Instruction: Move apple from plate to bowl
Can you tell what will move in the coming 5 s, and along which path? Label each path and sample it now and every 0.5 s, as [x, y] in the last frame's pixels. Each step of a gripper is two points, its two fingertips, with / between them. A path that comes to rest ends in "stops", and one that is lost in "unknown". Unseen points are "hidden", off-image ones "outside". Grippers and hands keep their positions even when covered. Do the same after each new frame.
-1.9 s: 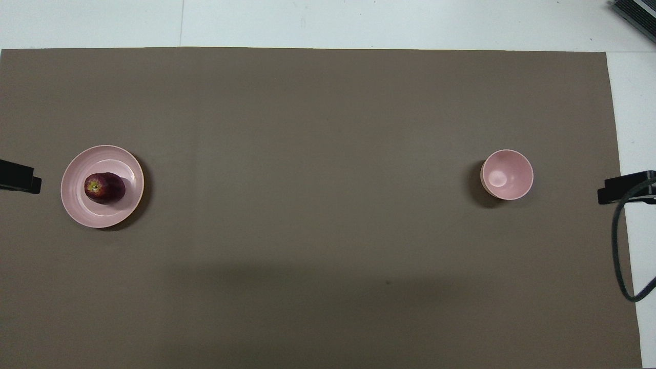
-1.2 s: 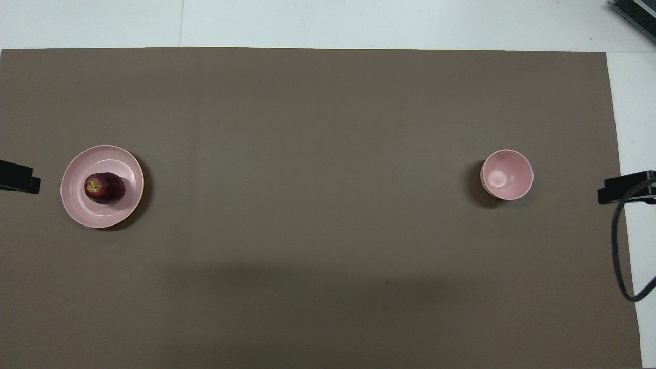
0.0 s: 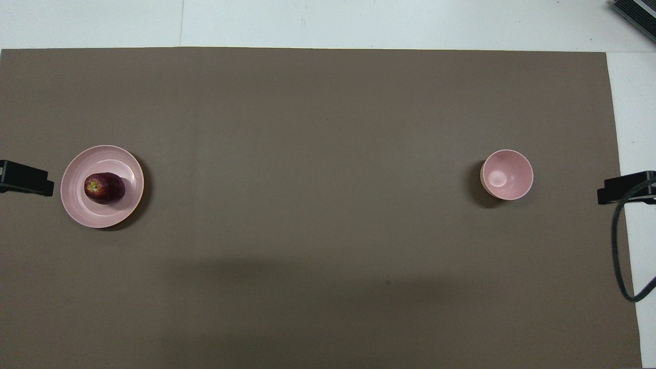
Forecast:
dark red apple: [105, 188] [105, 188] [105, 188] [105, 188] [105, 188] [104, 188] [103, 188] [103, 186] [125, 178] [188, 172] [265, 168]
robot's left gripper: [47, 188]/outside [84, 188]/[30, 187] [111, 197]/[66, 195] [114, 195]/[75, 193] [116, 192]/[77, 190] [118, 187]/[79, 186] [117, 187]/[80, 186] [115, 187]/[85, 186] [129, 177]/[101, 179] [207, 171]/[185, 174] [277, 161]/[256, 171]
robot's right gripper: outside/[604, 197] outside/[601, 198] outside/[602, 197] outside/[600, 198] outside/[599, 201] outside/[598, 202] outside/[598, 202] outside/[598, 203] outside/[597, 208] [609, 217]/[555, 213] [525, 221]/[483, 200]

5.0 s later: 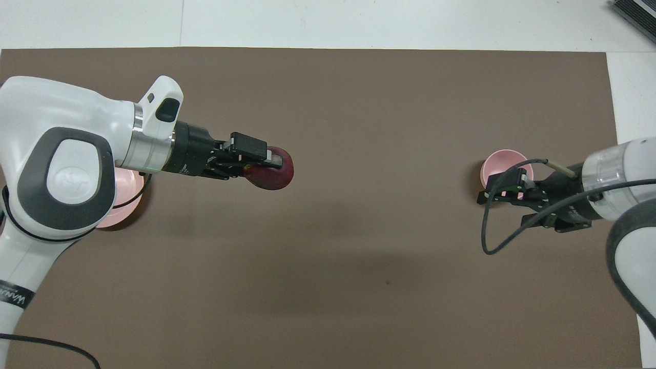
dark red apple: [269, 168] [319, 169] [343, 161] [358, 155] [358, 154] [358, 154] [357, 155] [356, 155] [356, 154] [358, 153] [411, 156]
robot's left gripper: [279, 161]/[258, 172] [332, 159]/[309, 174] [364, 147]/[341, 166] [368, 142]/[346, 162] [367, 141]/[346, 162] [367, 141]/[346, 161] [367, 142]/[346, 162] [367, 141]/[346, 162] [367, 133]/[340, 163] [348, 141]/[316, 164] [272, 156]/[235, 169]
robot's right gripper: [522, 221]/[481, 199] [477, 208]/[456, 163] [448, 195]/[442, 138] [406, 182]/[403, 126] [378, 187]/[373, 129] [365, 184]/[360, 127] [359, 176]/[355, 130] [359, 175]/[355, 130] [359, 175]/[356, 129] [362, 174]/[358, 129] [416, 174]/[407, 133]

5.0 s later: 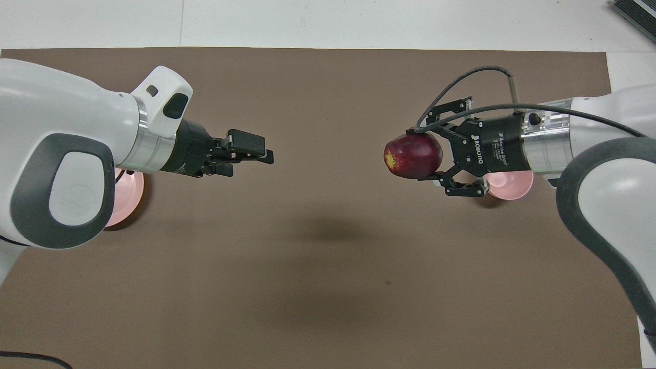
dark red apple: [413, 156] [466, 166] [507, 170] [519, 169] [516, 168] [513, 171] [512, 174] stops
robot's left gripper: [269, 157]/[232, 169] [223, 173]/[180, 176] [196, 171]/[149, 173] [163, 159]/[112, 159] [136, 154]/[83, 152] [112, 151]/[55, 150] [85, 177]/[20, 175] [87, 183]/[23, 179] [63, 181]/[1, 180] [50, 181]/outside [51, 182]/outside
robot's right gripper: [418, 174]/[409, 133] [480, 175]/[459, 147] [524, 173]/[493, 162] [535, 167]/[503, 162] [532, 164]/[500, 160] [527, 168]/[496, 164] [526, 171]/[496, 167] [523, 172]/[494, 168] [521, 177]/[492, 173] [525, 178]/[489, 173] [540, 166]/[501, 161]

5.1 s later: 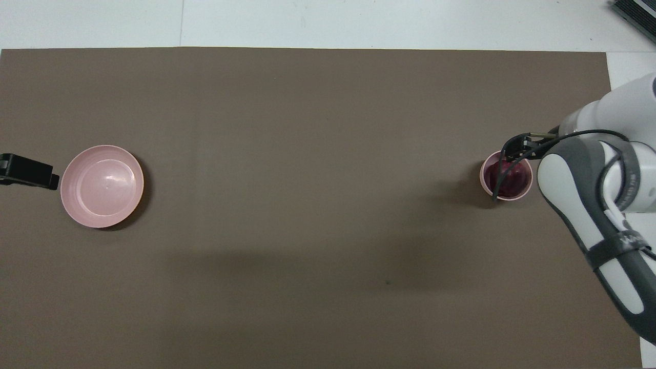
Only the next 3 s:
robot's right gripper: [549, 164]/[509, 158] [604, 169]/[554, 162] [654, 185]/[593, 177] outside/[613, 191] outside/[609, 193] outside/[606, 194] outside/[597, 196]

